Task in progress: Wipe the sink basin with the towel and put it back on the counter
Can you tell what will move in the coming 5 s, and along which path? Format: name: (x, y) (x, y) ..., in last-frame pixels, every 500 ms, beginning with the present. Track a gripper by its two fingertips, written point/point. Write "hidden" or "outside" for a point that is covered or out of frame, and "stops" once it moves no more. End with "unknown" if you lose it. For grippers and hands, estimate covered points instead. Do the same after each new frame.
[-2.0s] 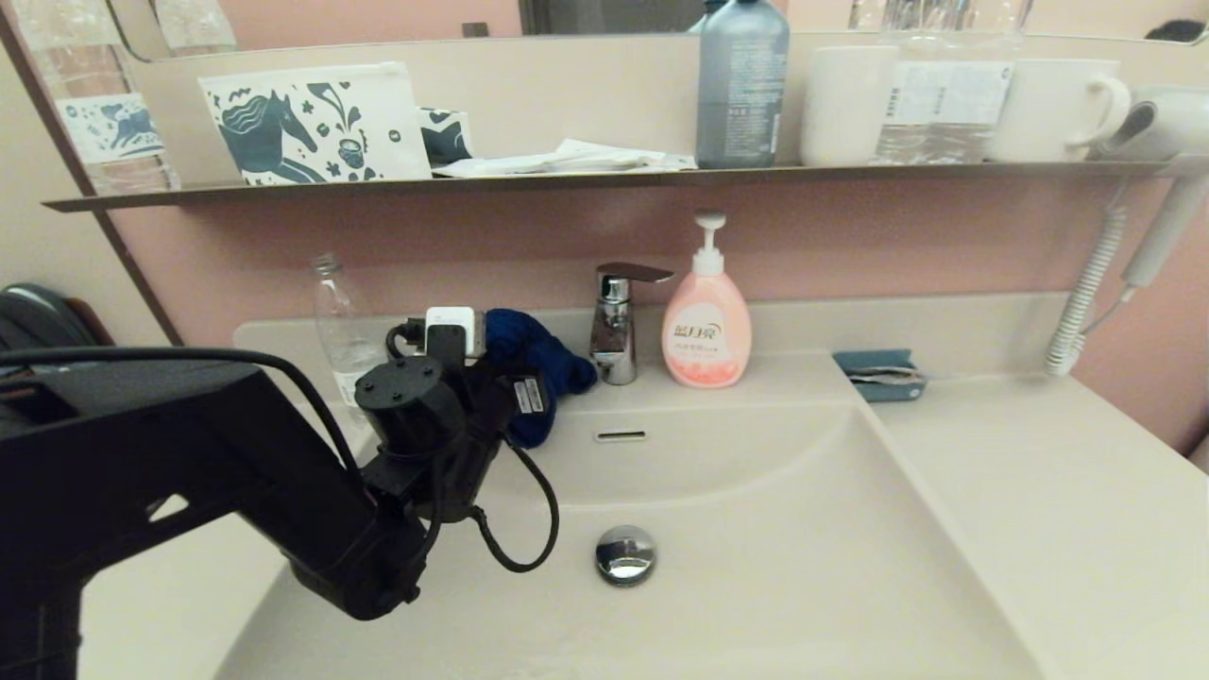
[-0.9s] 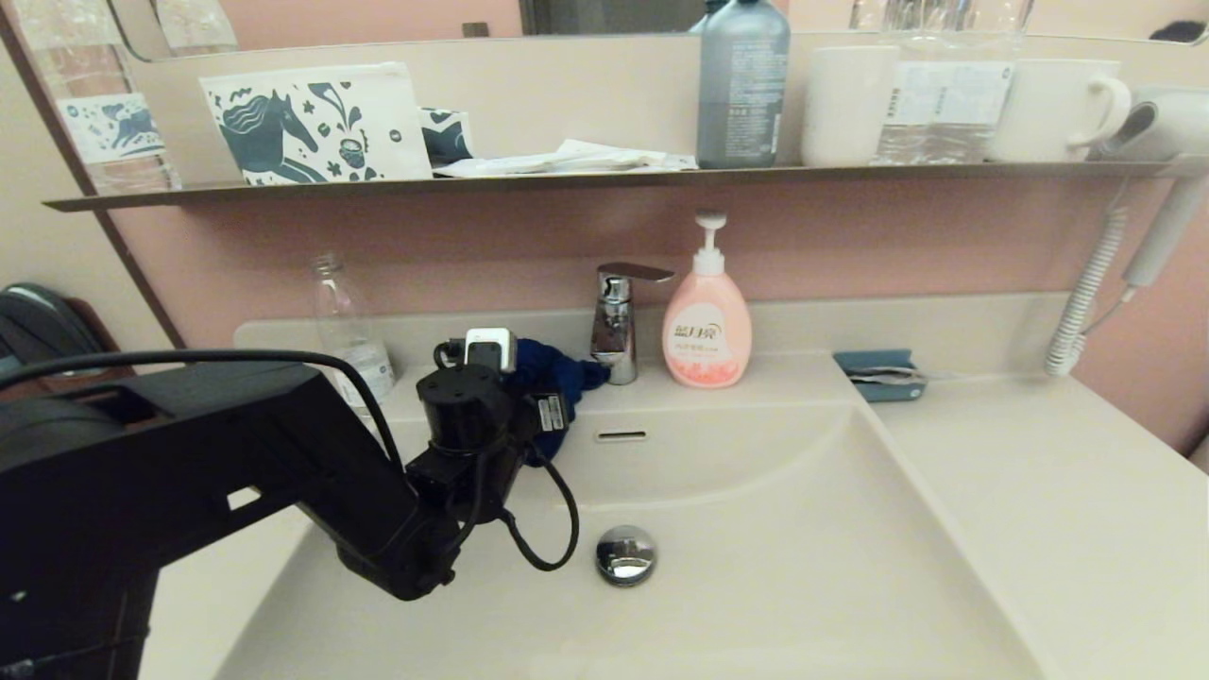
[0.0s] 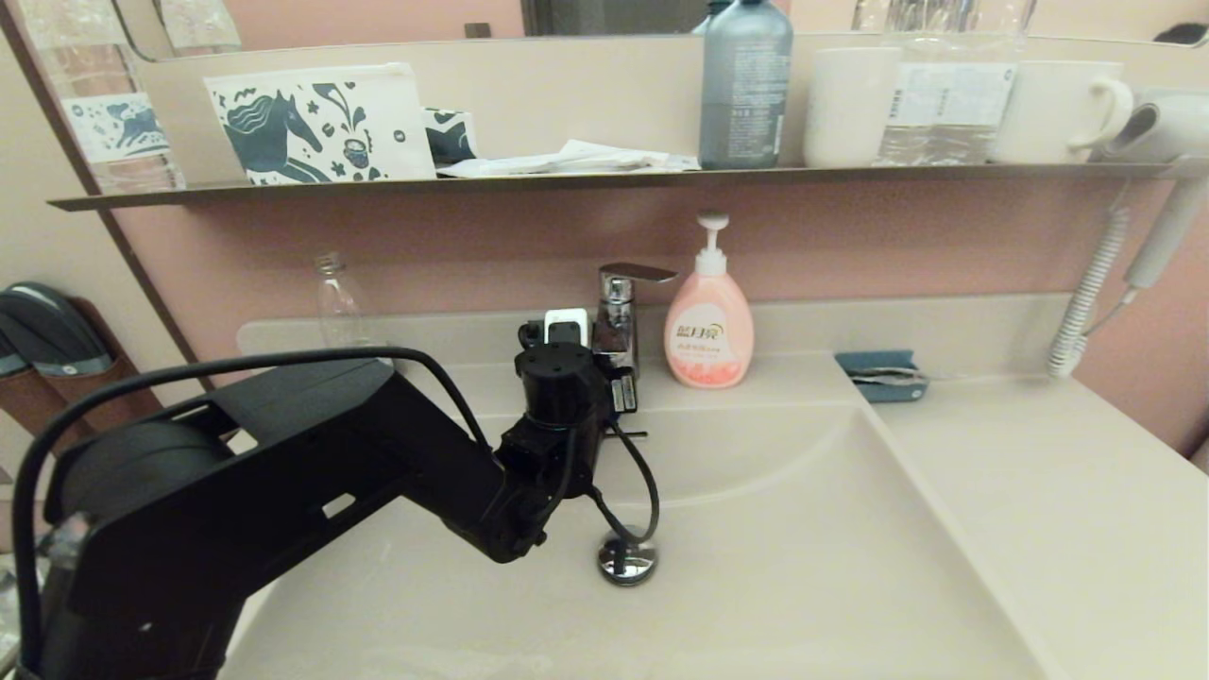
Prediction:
dark blue towel: (580, 389) (568, 393) (507, 400) (471, 400) (512, 400) (561, 410) (548, 416) (525, 421) (459, 420) (361, 435) (246, 456)
robot's left gripper: (599, 358)/(610, 358) (567, 374)/(578, 373) (492, 389)/(502, 388) (455, 391)/(466, 390) (523, 380)/(534, 379) (584, 384)/(594, 382) (593, 402)/(604, 401) (511, 401)/(522, 400) (439, 399)/(450, 397) (381, 408)/(396, 406) (234, 410)/(250, 409)

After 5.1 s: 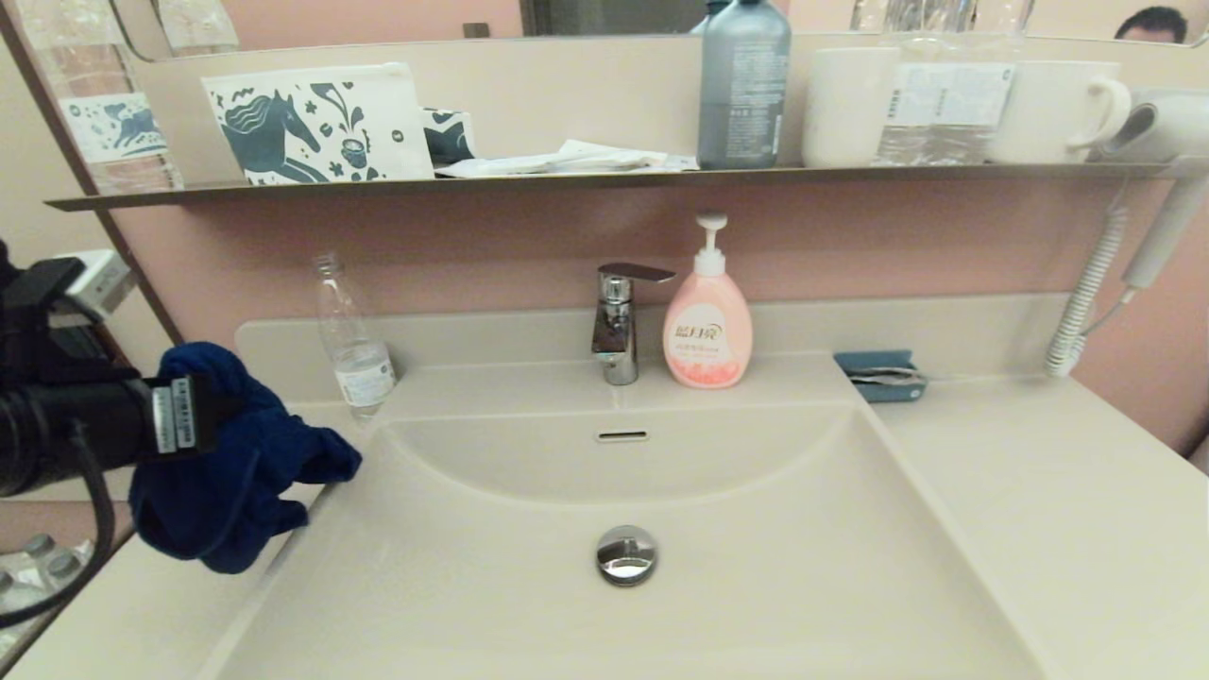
dark blue towel: (230, 459) (227, 457) (297, 423) (297, 432) (279, 460) (253, 499) (226, 538) (213, 563) (204, 583) (195, 603) (238, 544)
robot's left gripper: (218, 410)/(235, 409) (230, 415)/(244, 415) (287, 389)/(298, 390) (297, 405)/(307, 404) (308, 434)/(319, 433) (299, 477)/(309, 476) (253, 537)/(265, 538) (196, 599)/(209, 600) (185, 631)/(199, 633) (243, 588)/(256, 590) (307, 504)/(319, 505)

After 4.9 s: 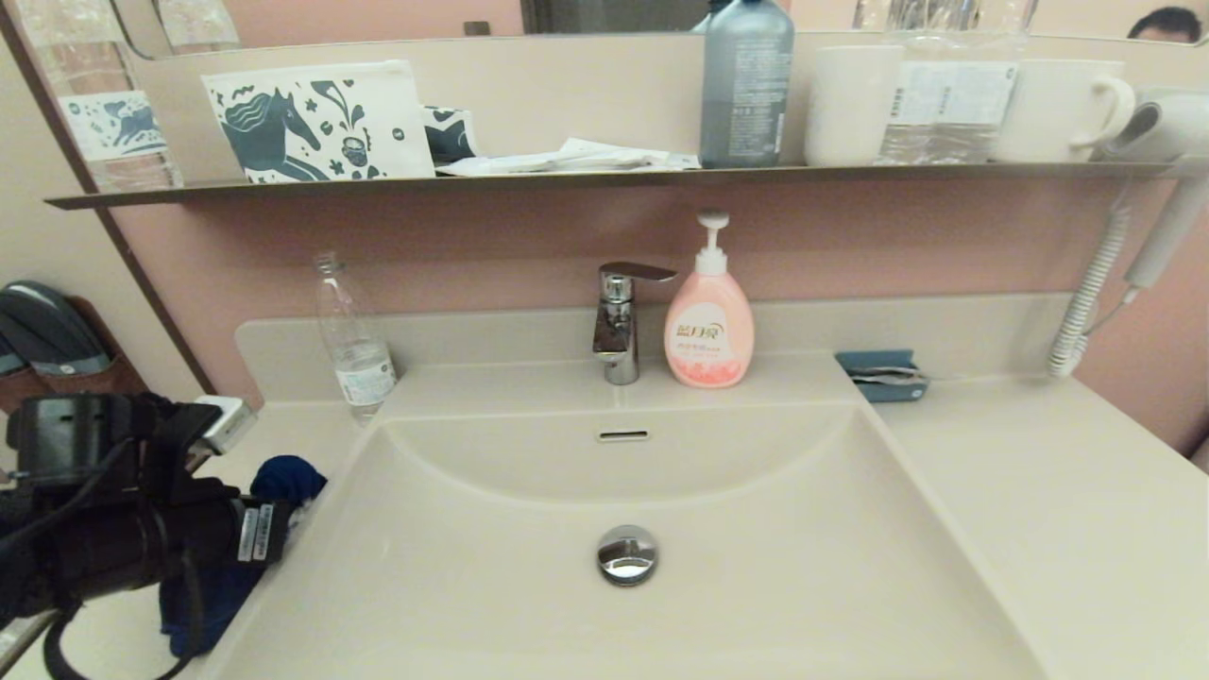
dark blue towel: (230, 553) (282, 488) (319, 442) (302, 463) (254, 525) (188, 589) (184, 574) (211, 539) (234, 511) (258, 483) (203, 512)
robot's left gripper: (299, 511)/(311, 513) (357, 456)/(367, 456) (386, 419)/(395, 419) (364, 445)/(374, 445) (313, 511)/(324, 511) (241, 586)/(252, 588) (230, 565)/(241, 566) (288, 475)/(298, 475) (333, 413)/(342, 412) (298, 442)/(308, 440) (220, 485)/(232, 481)

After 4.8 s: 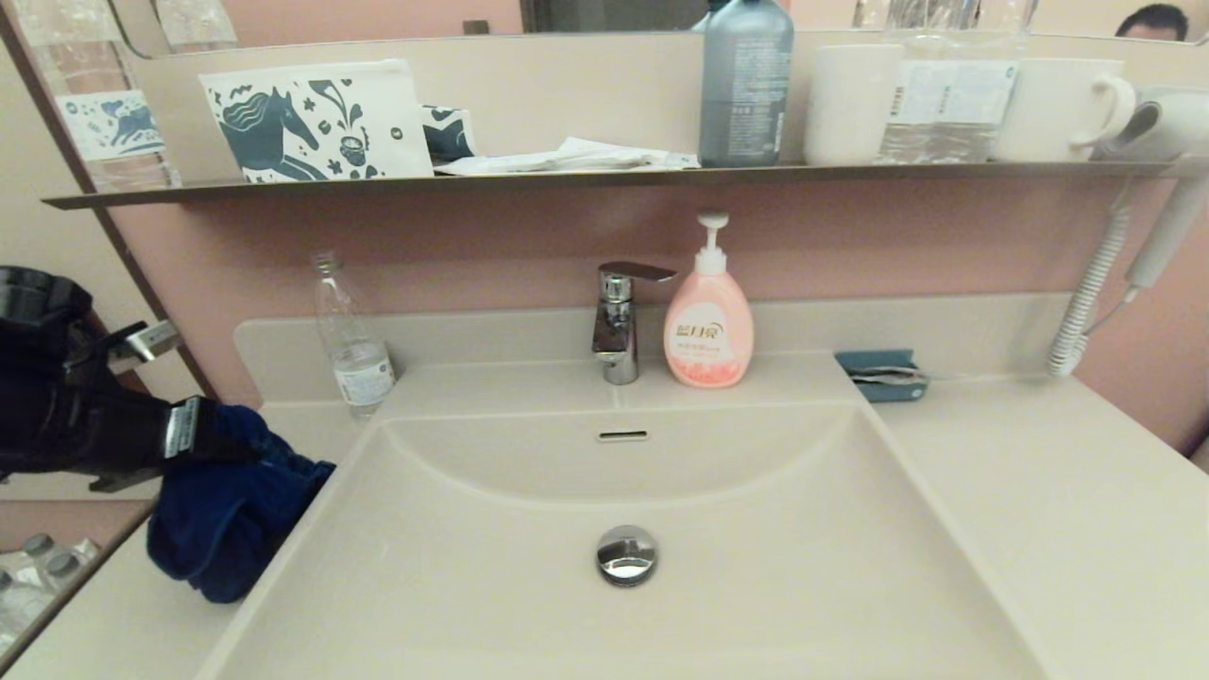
dark blue towel: (230, 501) (169, 521) (206, 427) (245, 422) (284, 416) (296, 463) stops
robot's left gripper: (249, 467)/(260, 464) (187, 476)/(201, 472) (216, 389)/(228, 386) (262, 371)/(273, 369) (274, 370)/(298, 366) (252, 378)/(311, 369) (249, 407)/(286, 402) (289, 397)/(291, 397) (143, 442)/(145, 442) (38, 639)/(40, 639) outside

